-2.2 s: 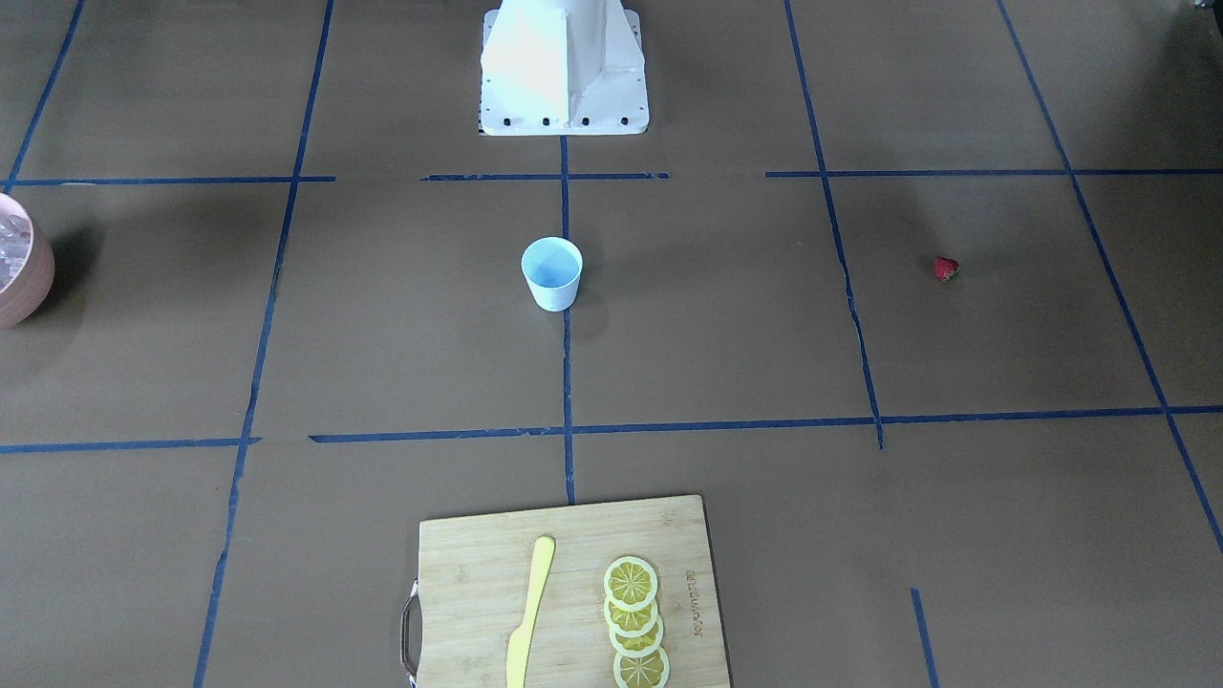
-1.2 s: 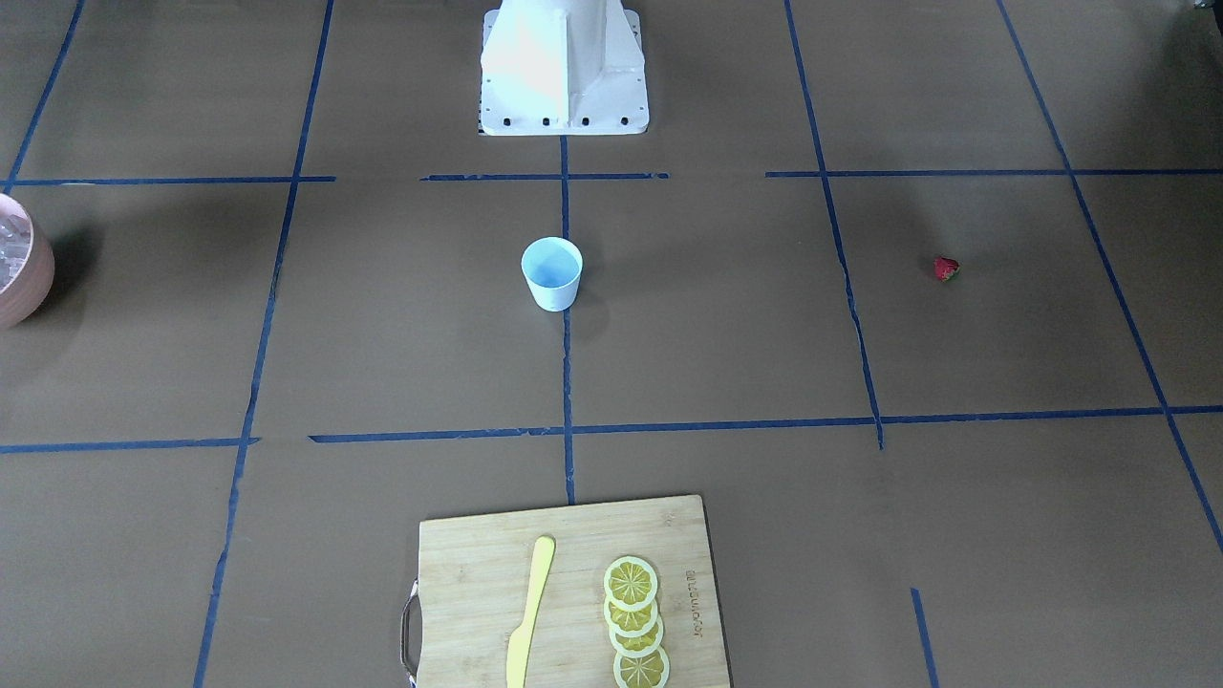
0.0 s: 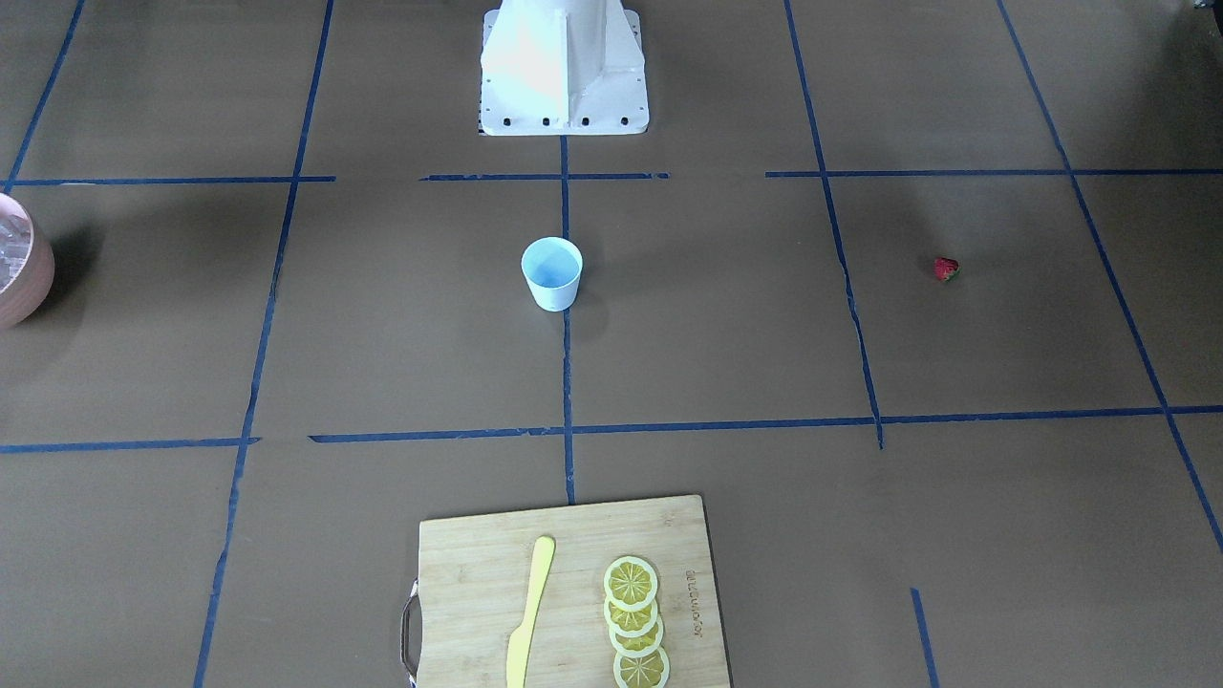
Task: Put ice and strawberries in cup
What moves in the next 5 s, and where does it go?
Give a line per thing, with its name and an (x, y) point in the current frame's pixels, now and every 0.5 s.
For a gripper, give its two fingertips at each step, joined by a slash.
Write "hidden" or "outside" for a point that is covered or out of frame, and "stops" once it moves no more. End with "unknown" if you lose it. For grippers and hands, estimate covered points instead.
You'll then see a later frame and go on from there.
clear ice cube: hidden hidden hidden hidden hidden hidden hidden hidden (411, 222) (460, 229) (527, 239)
black robot gripper: outside outside outside outside outside outside outside outside (396, 220)/(426, 214) (445, 226)/(476, 222) (514, 235)/(544, 233)

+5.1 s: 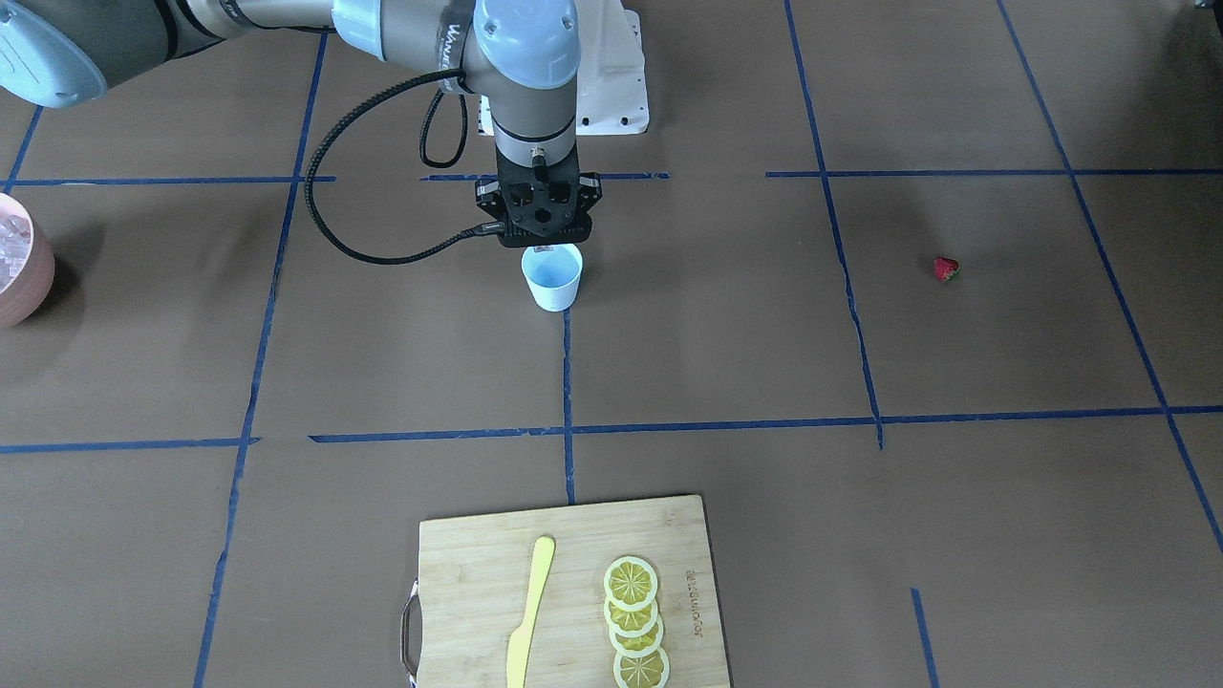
black robot gripper: (527, 237)/(558, 235) (531, 242)/(563, 240) (535, 246)/(567, 246) (519, 242)/(563, 242) (485, 231)/(549, 228) (451, 219)/(536, 215) (266, 197)/(363, 196) (98, 180)/(202, 179) outside outside outside

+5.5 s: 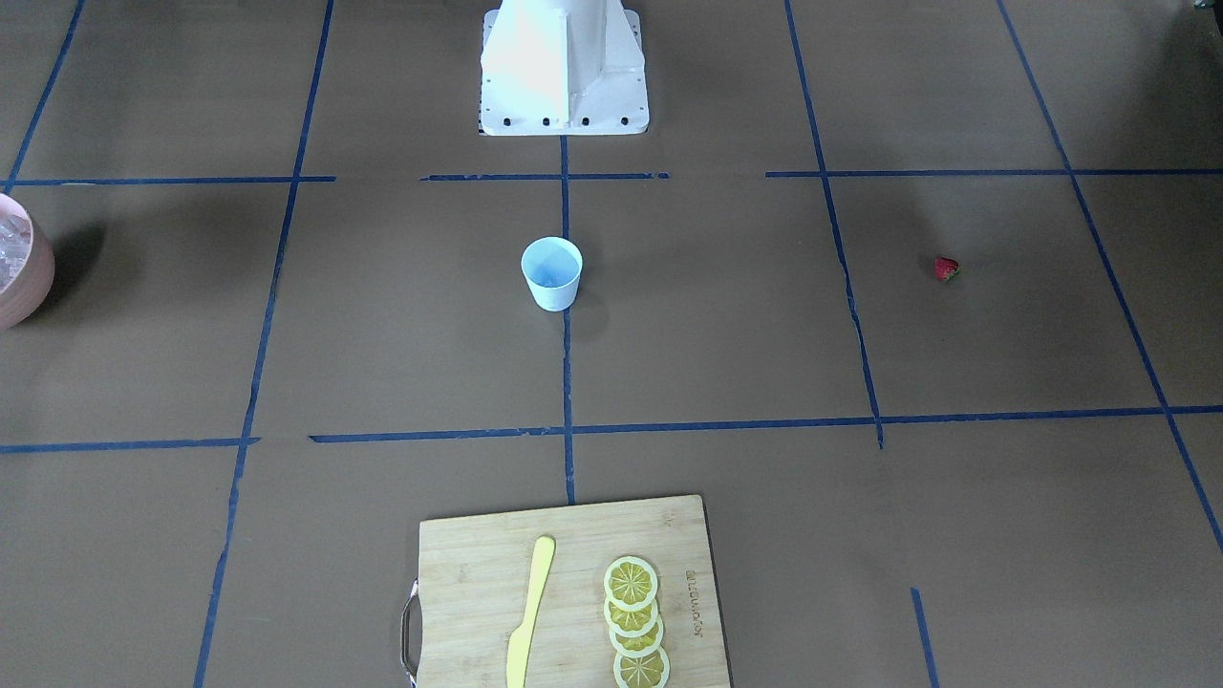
clear ice cube: hidden hidden hidden hidden hidden hidden hidden hidden hidden (127, 224) (392, 224)
black robot gripper: outside outside outside outside outside outside outside outside outside (107, 222)/(144, 220) (378, 224)/(407, 222)

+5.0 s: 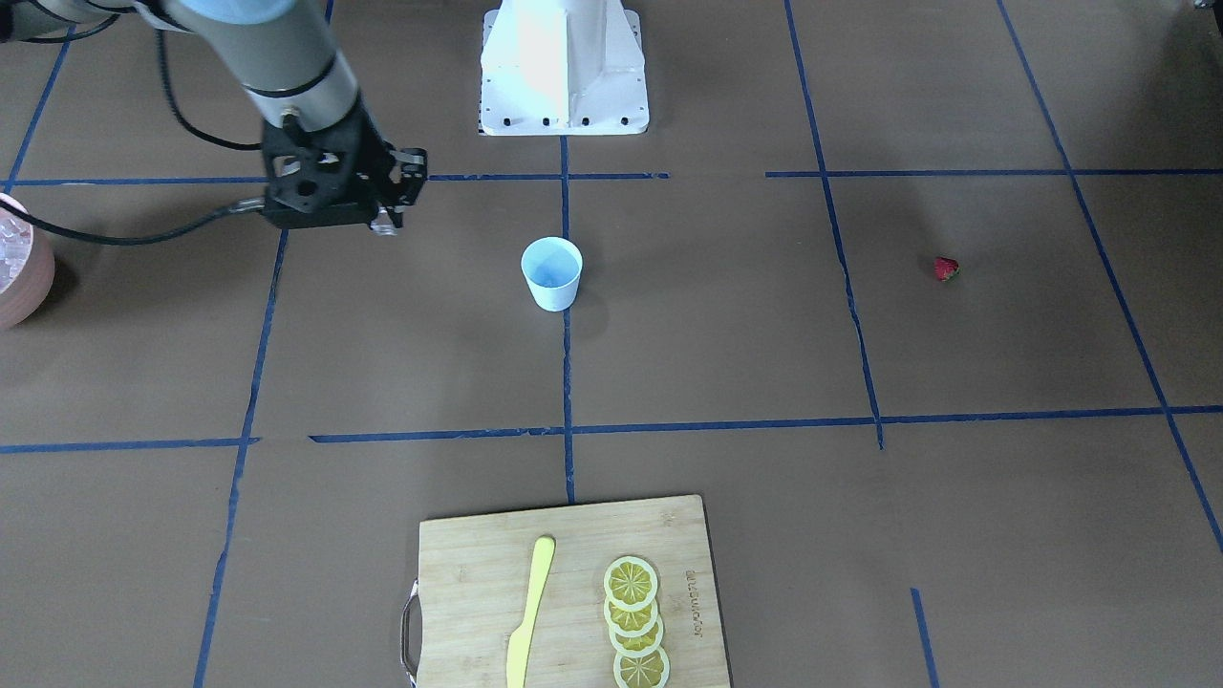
clear ice cube: (384, 224) (484, 233) hidden hidden hidden (556, 277) stops
black robot gripper: (371, 224)/(399, 222) (471, 231)/(499, 229) (516, 236)/(545, 235) (530, 241)/(558, 240) (538, 244)/(573, 244) (512, 242)/(595, 241) (393, 235)/(482, 232) (175, 229)/(278, 215) outside outside outside

